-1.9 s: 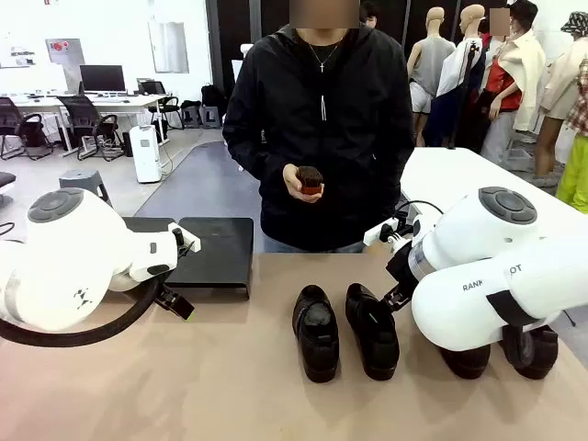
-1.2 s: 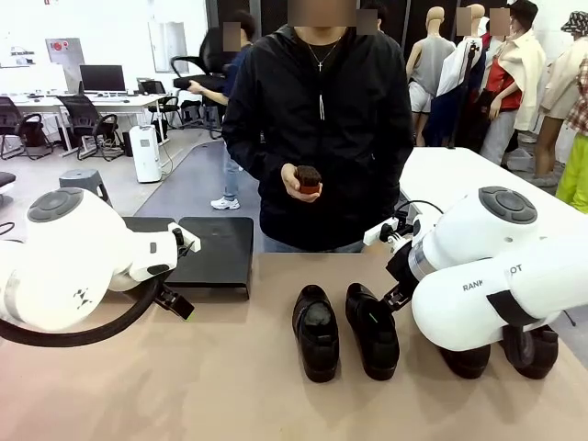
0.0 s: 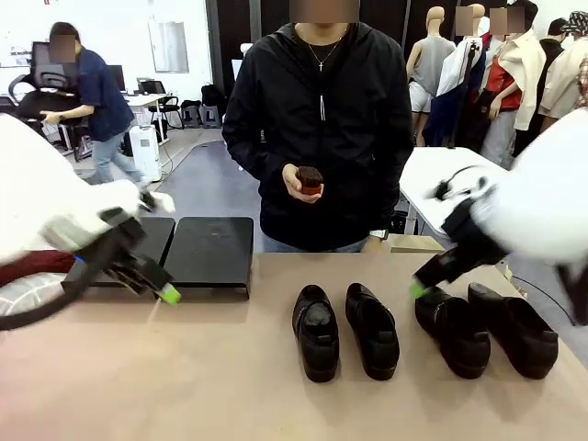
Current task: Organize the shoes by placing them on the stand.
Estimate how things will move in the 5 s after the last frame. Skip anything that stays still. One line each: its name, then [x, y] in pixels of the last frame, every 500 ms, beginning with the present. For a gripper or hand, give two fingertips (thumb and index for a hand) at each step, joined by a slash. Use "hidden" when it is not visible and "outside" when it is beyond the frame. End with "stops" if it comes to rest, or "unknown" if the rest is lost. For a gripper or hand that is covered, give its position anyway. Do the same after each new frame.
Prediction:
black leather shoe: [454, 330] [454, 330] [454, 330] [454, 330] [449, 303] [400, 239] [332, 177] [321, 175] [325, 175] [331, 172] [329, 171]
red-brown shoe brush: [310, 180] [312, 181] [316, 182] [315, 184] [321, 184] [311, 181] [289, 178] [287, 171] [304, 144] [319, 148] [318, 148]
hand on the left: [300, 188]/[322, 186] [303, 189]/[325, 186] [307, 190]/[329, 187] [304, 191]/[327, 190] [310, 191]/[333, 190] [300, 189]/[322, 187] [278, 186]/[300, 184] [279, 178]/[298, 174] [305, 153]/[314, 141] [311, 153]/[329, 140] [310, 154]/[329, 138]
hand on the right: [361, 255]/[367, 266] [363, 254]/[369, 265] [357, 232]/[356, 241] [440, 303]/[453, 324] [471, 299]/[488, 333] [419, 226]/[430, 265] [345, 157]/[349, 195] [333, 156]/[338, 192] [337, 156]/[340, 193] [343, 154]/[346, 191] [342, 153]/[345, 191]
robot's left gripper: [161, 294]/[133, 285] outside outside stops
robot's right gripper: [457, 276]/[425, 285] outside outside outside outside outside/[586, 238] [554, 255]/[525, 244] outside [489, 254]/[452, 237] [437, 260]/[398, 241] [585, 273]/[552, 246]

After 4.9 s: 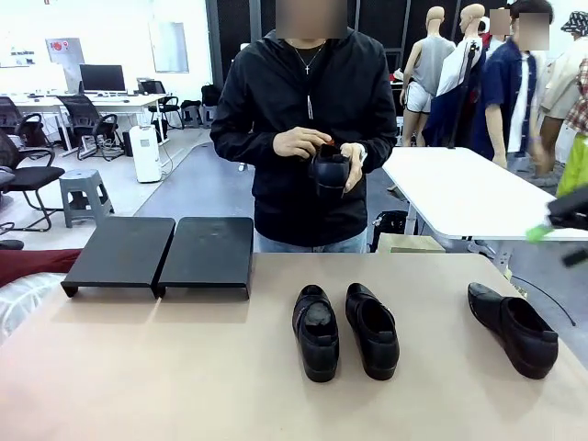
black leather shoe: [330, 171] [325, 169] [339, 174] [368, 195] [433, 274] [449, 330] [450, 334] stops
red-brown shoe brush: [320, 148] [311, 146] [304, 144] [301, 143] [311, 149] [313, 154] [308, 153] [303, 151] [295, 148] stops
hand on the left: [311, 153]/[331, 139] [304, 154]/[322, 137] [298, 145]/[314, 142] [297, 138]/[311, 149] [305, 145]/[319, 157] [307, 150]/[320, 163] [302, 149]/[316, 161] [297, 148]/[311, 159] [289, 145]/[304, 154] stops
hand on the right: [343, 153]/[345, 191] [338, 152]/[343, 190] [351, 155]/[359, 194] [384, 175]/[396, 215] [459, 264]/[474, 300] [468, 319]/[481, 354] [427, 282]/[432, 307] [386, 245]/[383, 260] [354, 251]/[363, 261] outside outside
robot's right gripper: [557, 264]/[523, 237] outside/[579, 254] [489, 261]/[454, 243] [480, 254]/[448, 235] outside outside outside outside [448, 233]/[411, 228] [352, 290]/[308, 287] [354, 292]/[309, 289]

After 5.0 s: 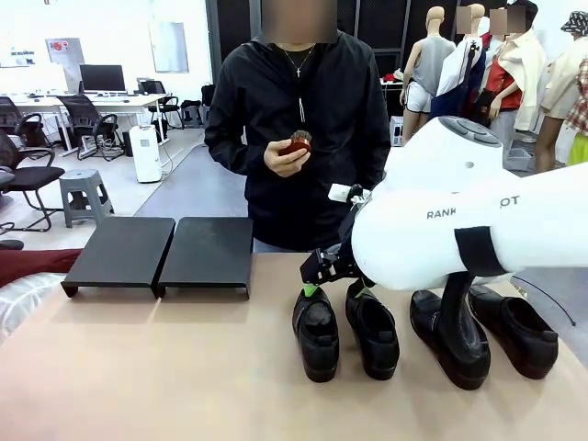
black leather shoe with grey stuffing: [316, 333] [316, 333] [316, 333] [316, 333] [316, 333] [316, 333] [314, 333] [310, 323] [325, 341] [329, 350] [235, 354]
red-brown shoe brush: [297, 144] [306, 148] [313, 149] [330, 148] [332, 149] [329, 151] [323, 152] [322, 155] [323, 158] stops
hand on the left: [291, 141]/[306, 151] [301, 145]/[316, 154] [310, 147]/[324, 156] [327, 145]/[341, 155] [329, 145]/[343, 157] [326, 146]/[340, 159] [319, 147]/[332, 161] [317, 149]/[329, 164] [318, 152]/[329, 167] stops
hand on the right: outside outside outside outside outside outside [507, 276]/[526, 291] [532, 313]/[554, 335] [537, 325]/[558, 346] [537, 326]/[558, 346] outside
robot's right gripper: [354, 292]/[309, 289] [343, 317]/[300, 316] [354, 329]/[311, 327] [354, 331]/[313, 324] [349, 332]/[312, 326] [338, 335]/[321, 333] [333, 335]/[331, 335] [329, 328]/[327, 328] [349, 344]/[346, 343] [356, 356]/[354, 355] [250, 362]/[247, 361]

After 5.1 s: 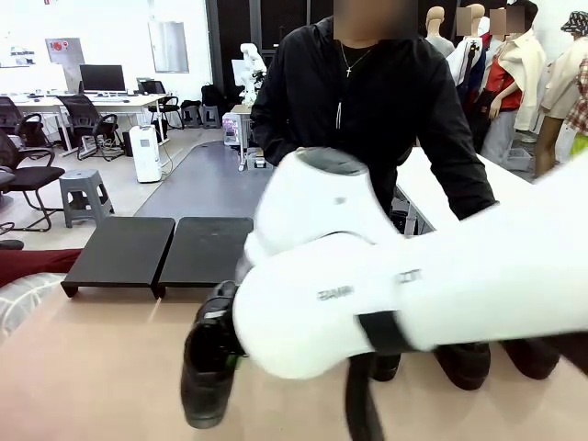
black leather shoe with grey stuffing: [211, 355] [207, 377] [201, 379] stops
black leather shoe: [516, 330] [515, 325] [516, 313] [511, 286] hidden [367, 198] [342, 186] [340, 190] [347, 188] [355, 186] [358, 184]
red-brown shoe brush: [321, 161] [321, 161] [322, 160] [323, 158] [319, 156] [310, 152] [296, 150] [295, 150] [313, 154] [332, 159] [341, 161]
hand on the left: [316, 154]/[327, 170] [317, 154]/[327, 170] [319, 153]/[329, 169] [320, 152]/[331, 167] [315, 152]/[328, 164] [305, 148]/[319, 159] [291, 146]/[306, 157] [291, 146]/[306, 157] [311, 153]/[327, 156] [330, 161]/[348, 154] [340, 165]/[359, 153]
hand on the right: outside [544, 321]/[568, 338] [547, 313]/[573, 327] [540, 274]/[562, 292] outside [377, 172]/[393, 221] [350, 165]/[360, 209] [350, 170]/[356, 213] [358, 168]/[365, 211] [366, 166]/[373, 208] [370, 164]/[377, 207]
robot's right gripper: [231, 362]/[228, 362] [224, 382]/[222, 382] [222, 380]/[205, 377] [237, 376]/[197, 368] [253, 349]/[201, 340] [252, 349]/[195, 343] [216, 361]/[157, 362] [357, 348]/[304, 336] outside/[538, 283] outside outside

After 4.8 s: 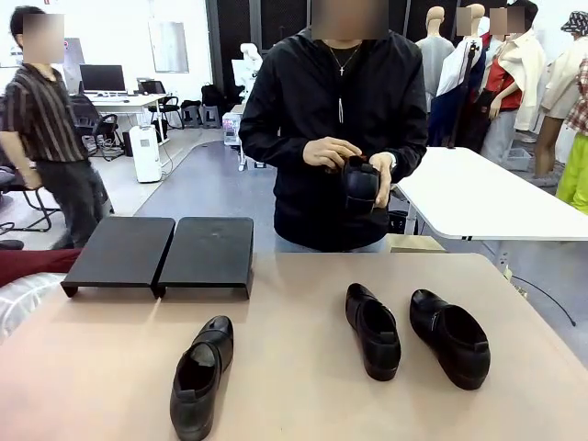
black leather shoe with grey stuffing: [201, 379] [201, 379] [201, 379] [201, 379] [201, 379] [201, 379] [201, 379] [201, 379] [204, 379] [209, 376] [221, 361]
red-brown shoe brush: [343, 162] [338, 160] [334, 158] [334, 161] [334, 163] [331, 165] [330, 166] [333, 165] [338, 165] stops
hand on the left: [342, 165]/[361, 153] [337, 164]/[355, 152] [333, 164]/[350, 151] [331, 166]/[348, 152] [330, 167]/[346, 154] [328, 170]/[345, 157] [329, 171]/[346, 160] [331, 168]/[348, 160] [334, 167]/[353, 158] stops
robot's left gripper: outside outside outside [185, 318]/[129, 312] [253, 370]/[191, 366] [248, 387]/[190, 376] [256, 389]/[206, 378] [254, 395]/[207, 385] [242, 396]/[217, 391] [225, 389]/[223, 389] [239, 373]/[237, 373]

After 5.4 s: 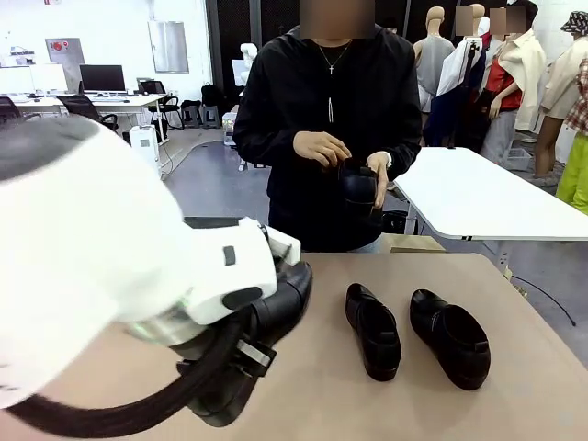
black leather shoe with grey stuffing: [248, 343] [203, 333] [170, 307] [129, 277] [82, 252] [87, 250] [88, 233] [96, 233] [101, 233] stops
robot's left gripper: [255, 365]/[253, 363] [197, 351]/[194, 350] [211, 348]/[208, 347] [97, 256]/[95, 256] [95, 260]/[94, 260] [93, 265]/[92, 265] [96, 231]/[94, 231] [104, 235]/[102, 235] [109, 239]/[106, 238] [120, 238]/[100, 234] [111, 222]/[73, 218]

